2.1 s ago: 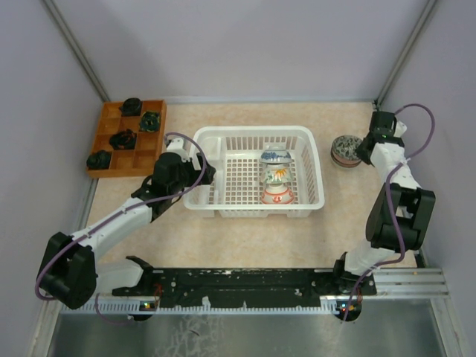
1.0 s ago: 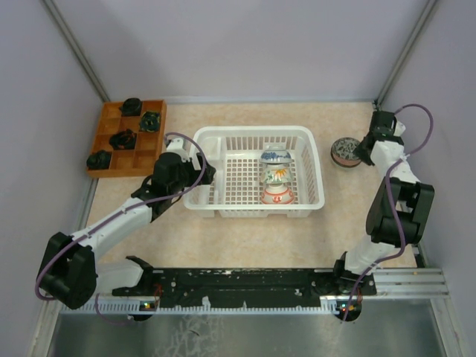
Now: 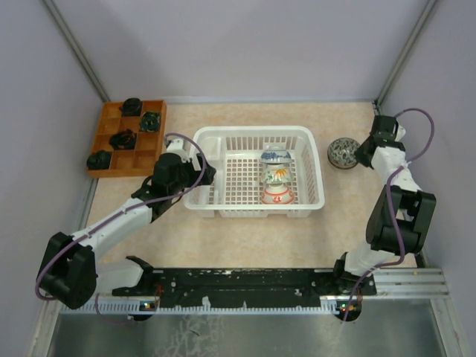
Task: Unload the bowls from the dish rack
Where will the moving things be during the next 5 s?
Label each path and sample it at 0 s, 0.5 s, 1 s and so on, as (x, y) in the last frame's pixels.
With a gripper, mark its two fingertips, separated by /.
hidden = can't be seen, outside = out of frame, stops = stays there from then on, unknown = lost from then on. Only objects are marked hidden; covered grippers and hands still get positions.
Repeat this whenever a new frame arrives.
robot's left gripper: (193, 171)/(215, 170) (193, 171)/(215, 170) (193, 171)/(215, 170) (192, 170)/(214, 168) (189, 157)/(212, 156) (182, 153)/(207, 152) (180, 167)/(204, 166) (180, 172)/(204, 171) stops
robot's right gripper: (359, 160)/(360, 160) (360, 160)/(360, 160) (359, 158)/(364, 162) (363, 144)/(372, 150) (325, 121)/(344, 124) (276, 134)/(297, 125) (260, 158)/(277, 140) (260, 165)/(275, 145) (262, 166)/(274, 147) (266, 161)/(276, 144) (269, 157)/(275, 146)

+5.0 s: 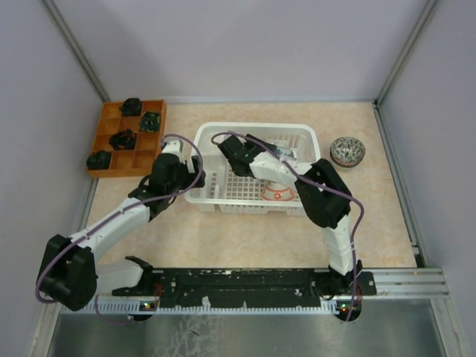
blue floral bowl: (281, 153) (283, 153) (289, 151) (295, 148) (294, 146) (292, 145) hidden hidden (285, 138) (298, 137) (317, 136)
robot's right gripper: (270, 156)/(275, 146) (272, 153)/(276, 145) (275, 140)/(277, 137) (275, 147)/(282, 138) (286, 151)/(294, 144) (297, 154)/(304, 148) (303, 150)/(304, 150) (303, 149)/(304, 148) (305, 132)/(307, 132) (306, 129)/(307, 129) (337, 126)/(338, 127)

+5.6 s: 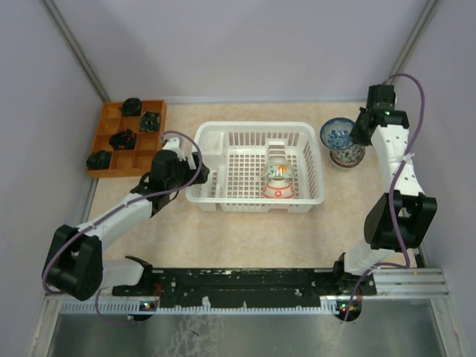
blue floral bowl: (338, 134) (343, 138) (345, 143) (346, 144) (346, 146) stops
robot's right gripper: (355, 141)/(356, 141) (360, 144)/(361, 145) (360, 151)/(361, 152) (361, 151)/(363, 152) (361, 154)/(362, 154) (358, 151)/(364, 155) (361, 145)/(369, 149) (361, 149)/(368, 153) (351, 135)/(362, 139) (282, 144)/(305, 136) (258, 163)/(277, 146)

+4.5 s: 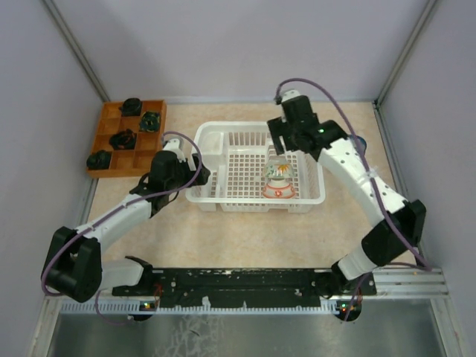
yellow flower bowl: (278, 170) (278, 170) (278, 170) (278, 170) (280, 169) (284, 166) (286, 165) (291, 162) (295, 163) (299, 164) (300, 167)
robot's right gripper: (281, 144)/(304, 137) (257, 164)/(276, 146) (260, 176)/(275, 157) (263, 177)/(277, 157) (267, 176)/(280, 157) (270, 171)/(279, 157) (270, 165)/(281, 152) (276, 157)/(289, 147) (287, 153)/(302, 146) (290, 155)/(306, 150) (294, 154)/(313, 148)

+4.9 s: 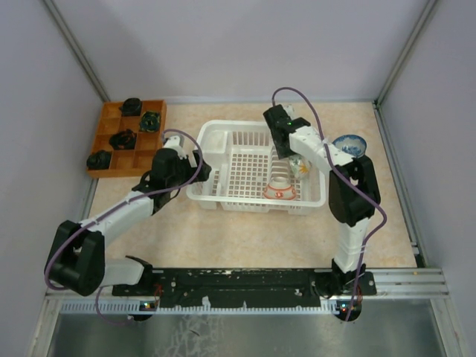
yellow flower bowl: (300, 166) (301, 169) (302, 171) (301, 173) (301, 175) (301, 174) (299, 164) (292, 147) (285, 133) (282, 127) (286, 119)
white and orange bowl: (280, 190) (280, 191) (280, 192) (280, 192) (280, 192) (281, 191) (281, 187) (275, 173) (269, 161) stops
white plastic dish rack: (257, 167) (257, 167) (257, 167) (257, 167) (257, 167) (258, 167) (258, 164) (253, 154) (248, 144) stops
robot's left gripper: (188, 170)/(210, 168) (188, 170)/(210, 168) (189, 169)/(211, 167) (190, 169)/(211, 166) (188, 168)/(209, 165) (187, 166)/(207, 163) (187, 164)/(202, 160) (184, 155)/(197, 151) (179, 144)/(192, 139) (171, 146)/(189, 139) (166, 141)/(186, 135)
robot's right gripper: (291, 154)/(309, 149) (296, 154)/(315, 148) (304, 158)/(317, 154) (307, 163)/(314, 160) (310, 167)/(312, 166) (311, 165)/(313, 164) (308, 151)/(309, 150) (297, 134)/(299, 133) (292, 127)/(293, 126) (291, 122)/(292, 122) (286, 114)/(287, 113)

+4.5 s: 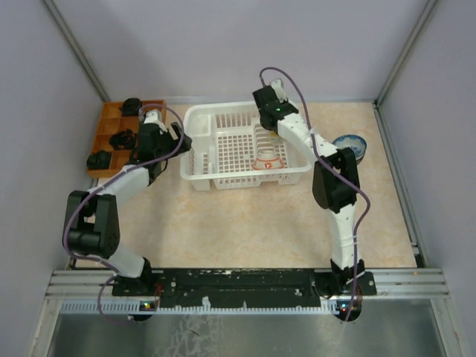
yellow flower bowl: (282, 127) (286, 119) (298, 114) (335, 125) (341, 134) (344, 140) (345, 142) (346, 144) stops
robot's left gripper: (171, 146)/(189, 139) (166, 141)/(186, 135) (156, 130)/(177, 123) (156, 139)/(178, 133) (164, 148)/(184, 143) (167, 154)/(186, 149) stops
robot's right gripper: (291, 122)/(292, 122) (286, 114)/(287, 113) (312, 113)/(313, 113) (353, 129)/(354, 129) (357, 140)/(358, 140) (358, 144)/(360, 144) (359, 147)/(361, 147) (361, 147)/(363, 148) (360, 146)/(365, 148) (364, 148)/(365, 149) (364, 150)/(365, 150)

